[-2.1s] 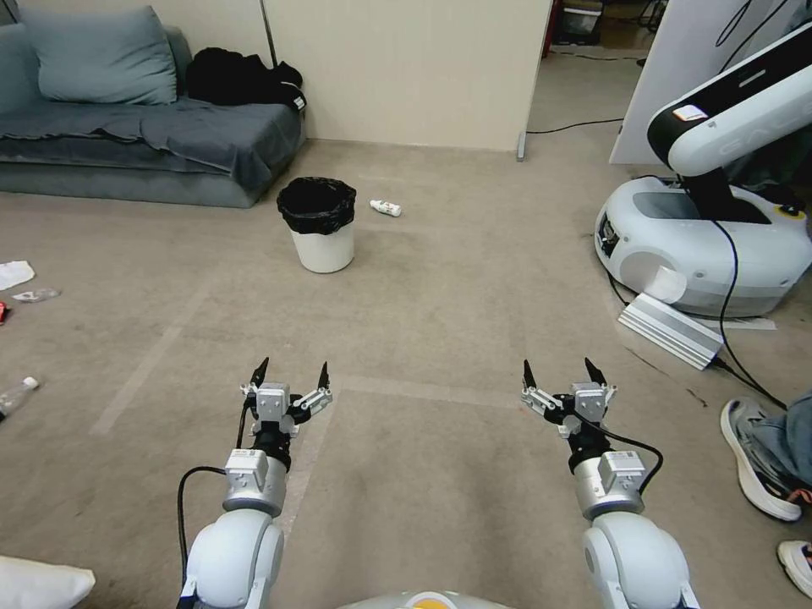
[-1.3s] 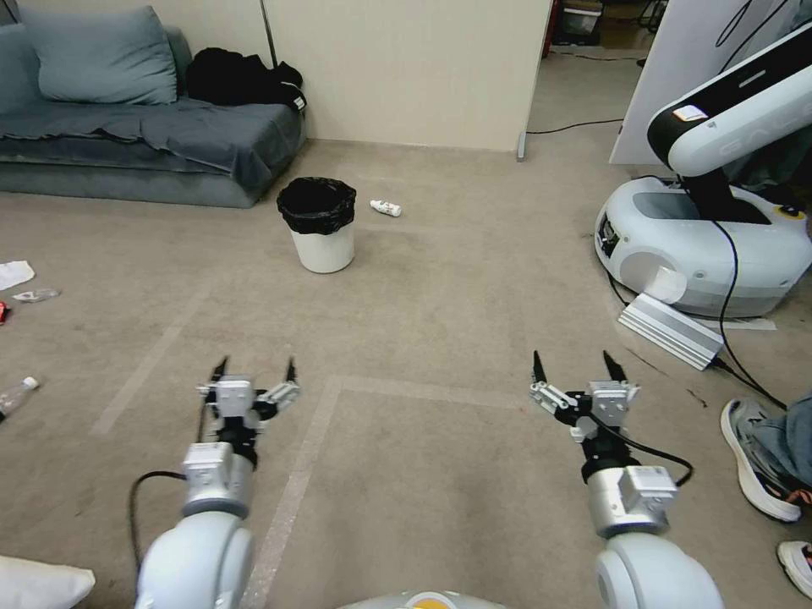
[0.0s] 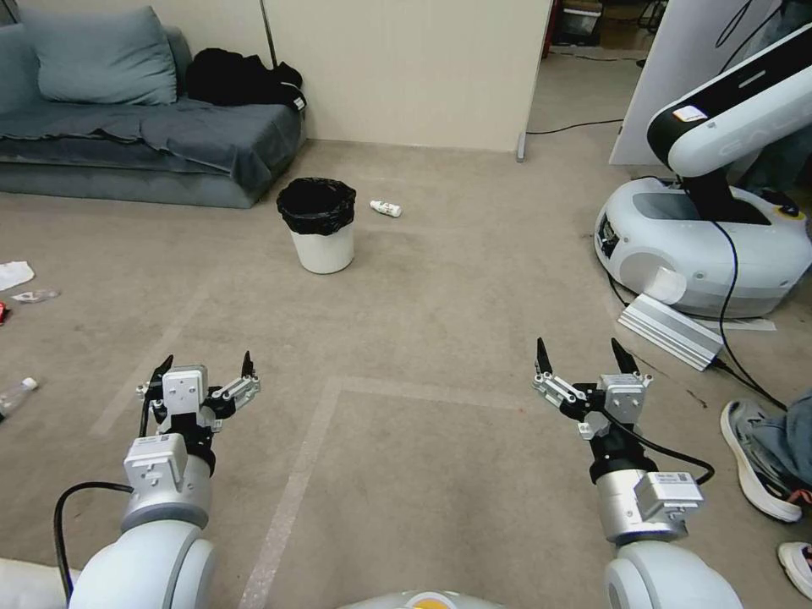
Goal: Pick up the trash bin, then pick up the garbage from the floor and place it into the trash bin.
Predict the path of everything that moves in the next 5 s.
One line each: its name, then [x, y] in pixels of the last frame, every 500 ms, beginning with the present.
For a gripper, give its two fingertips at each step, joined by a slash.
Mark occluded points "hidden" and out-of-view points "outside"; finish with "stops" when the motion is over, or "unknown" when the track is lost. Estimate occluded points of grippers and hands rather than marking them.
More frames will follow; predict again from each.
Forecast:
white trash bin with black liner: [318, 225] [314, 235] [308, 249] [298, 275] [287, 302] [275, 336] [261, 387] [253, 418] [249, 431] [245, 442] [245, 442]
small white bottle with green and red label: [386, 208] [385, 217] [383, 227] [380, 245] [377, 265] [376, 289] [374, 322] [373, 341] [373, 350] [373, 357] [373, 357]
robot's left gripper: [170, 359]/[247, 353] [168, 360]/[245, 354] [166, 361]/[243, 354] [166, 360]/[243, 353] [167, 360]/[243, 354] [166, 360]/[243, 354] [166, 360]/[243, 354] [164, 361]/[241, 354] [146, 366]/[224, 356] [118, 396]/[196, 380] [134, 424]/[203, 407]

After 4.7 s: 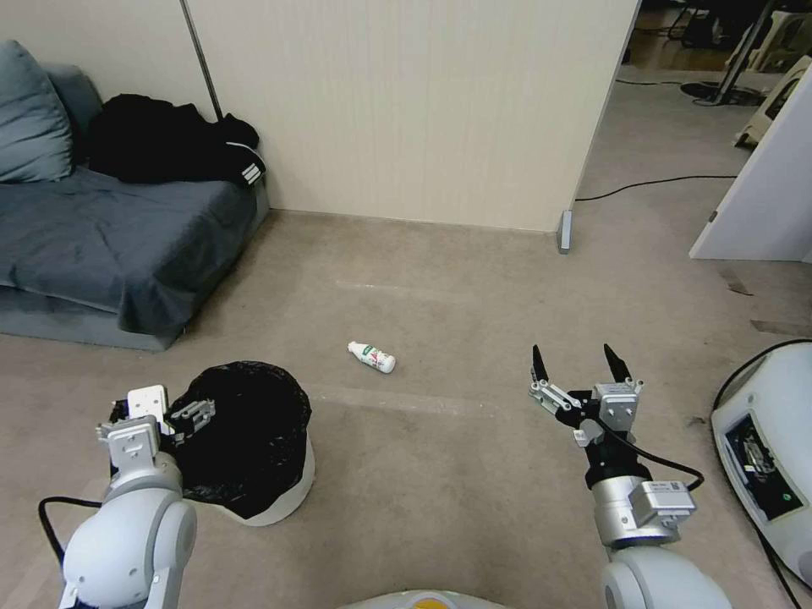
white trash bin with black liner: [245, 442] [245, 442] [245, 442] [243, 441] [236, 437] [234, 433] [242, 424] [251, 415] [257, 408] stops
small white bottle with green and red label: [373, 357] [373, 357] [373, 357] [373, 357] [373, 357] [373, 357] [373, 357] [373, 357] [372, 362] [370, 376] [369, 386]
robot's left gripper: [125, 409]/[198, 392] [136, 429]/[204, 411] [141, 441]/[206, 420] [162, 447]/[196, 433] [159, 446]/[166, 443] [160, 446]/[166, 443] [168, 406]/[171, 405] [178, 383]/[179, 383] [178, 393]/[180, 393] [178, 385]/[180, 385] [175, 386]/[177, 385]
robot's right gripper: [605, 348]/[536, 349] [605, 349]/[536, 351] [601, 353]/[533, 354] [598, 354]/[530, 357] [600, 353]/[531, 355] [604, 349]/[534, 352] [589, 332]/[517, 344] [585, 334]/[513, 345] [578, 341]/[508, 353] stops

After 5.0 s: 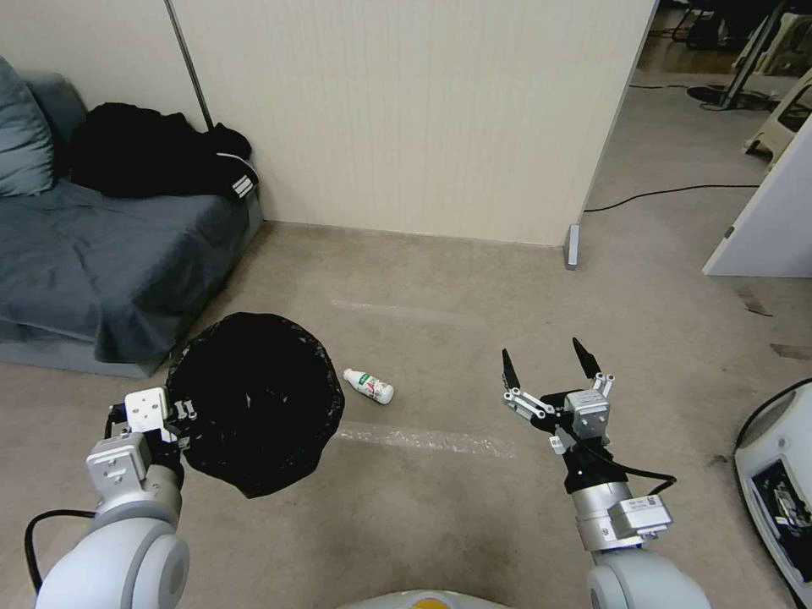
white trash bin with black liner: [255, 403] [256, 402] [257, 402] [258, 402] [259, 402] [260, 401] [259, 401] [255, 410] [254, 420] [256, 427] [256, 429]
small white bottle with green and red label: [369, 386] [369, 386] [411, 387] [452, 388] [477, 388] stops
robot's left gripper: [175, 386]/[177, 385] [178, 385]/[180, 384] [179, 384]/[181, 384] [180, 385]/[181, 384] [183, 383]/[185, 382] [182, 382]/[184, 382] [183, 381]/[184, 381] [179, 392]/[180, 392] [179, 401]/[180, 401] [179, 409]/[181, 408] [181, 412]/[182, 412]
robot's right gripper: [573, 341]/[505, 353] [574, 338]/[505, 349] [575, 338]/[507, 349] [576, 339]/[507, 350] [578, 337]/[508, 349] [576, 339]/[507, 351] [580, 322]/[513, 333] [540, 333]/[491, 348] [504, 363]/[469, 386] [495, 377]/[464, 399] [495, 364]/[465, 384]

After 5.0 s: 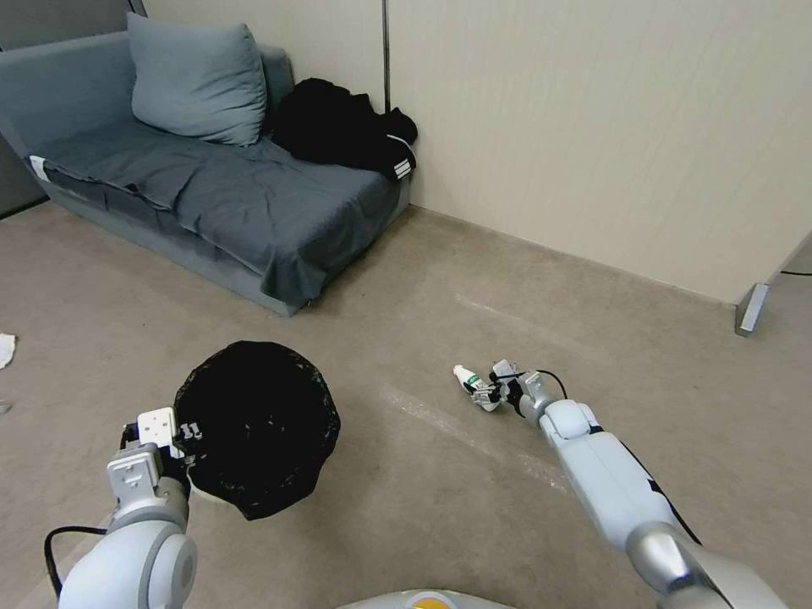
white trash bin with black liner: [256, 429] [255, 429] [255, 429] [259, 430] [268, 434] [284, 438] [293, 440] [299, 441] [298, 438] [291, 440] [286, 440]
small white bottle with green and red label: [477, 388] [477, 388] [476, 387] [475, 361] [431, 302] [344, 363] [301, 386] [284, 428] [286, 457] [279, 456] [273, 455]
robot's left gripper: [181, 412]/[182, 412] [179, 413]/[181, 413] [179, 412]/[181, 412] [183, 411]/[185, 410] [196, 410]/[198, 410] [214, 414]/[215, 414] [224, 415]/[225, 415] [233, 417]/[234, 416] [230, 414]/[231, 414] [222, 415]/[224, 415] [219, 413]/[220, 413]
robot's right gripper: [495, 364]/[465, 384] [491, 376]/[466, 392] [484, 389]/[473, 396] [485, 376]/[478, 380] [432, 307]/[425, 313] [345, 368]/[340, 378] [315, 399]/[310, 409] [282, 393]/[269, 419] [303, 386]/[274, 444] [329, 338]/[297, 399] [453, 268]/[400, 311]

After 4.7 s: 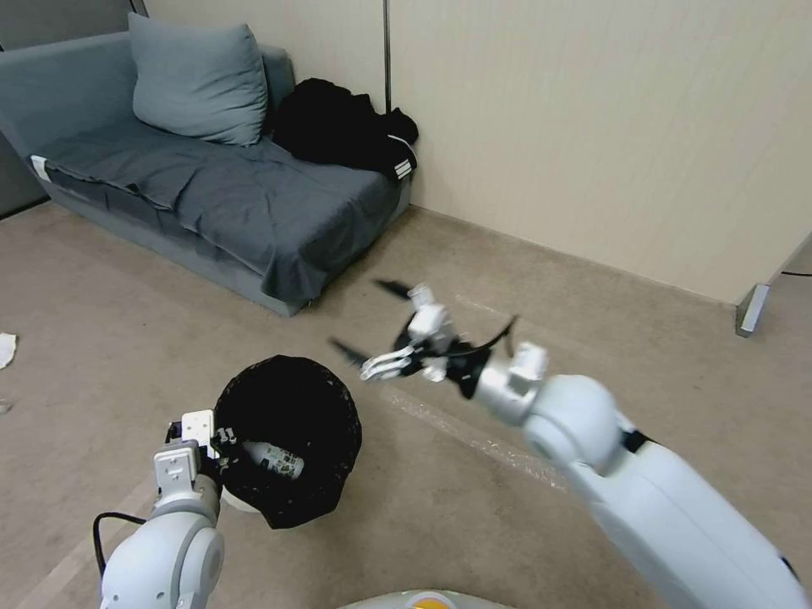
robot's right gripper: [378, 280]/[335, 338] [474, 289]/[416, 318] [487, 321]/[430, 342] stops

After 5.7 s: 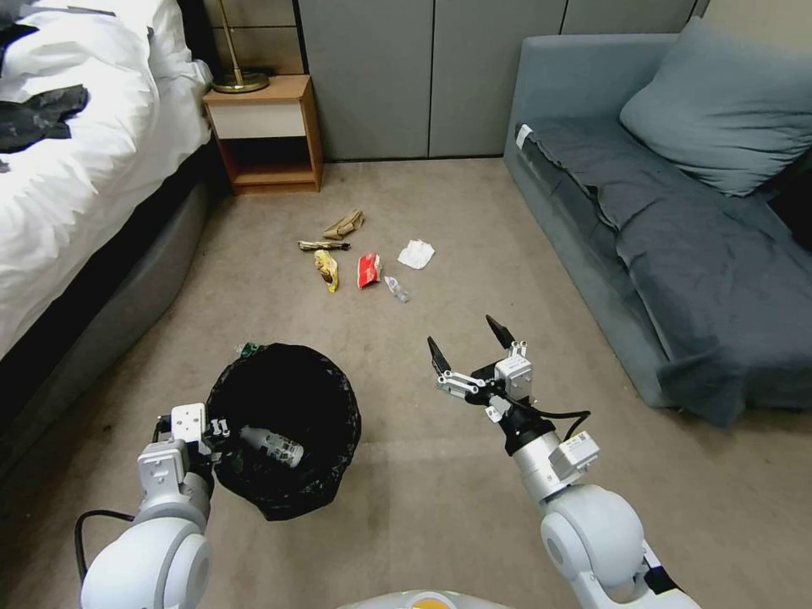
robot's right gripper: [487, 319]/[431, 341] [486, 321]/[430, 342] [485, 321]/[430, 343] [485, 322]/[429, 344] [484, 322]/[428, 345] [480, 322]/[424, 346] [474, 322]/[421, 348] [447, 371]/[407, 398] [416, 402]/[382, 431] [402, 412]/[369, 441] [419, 416]/[387, 443]

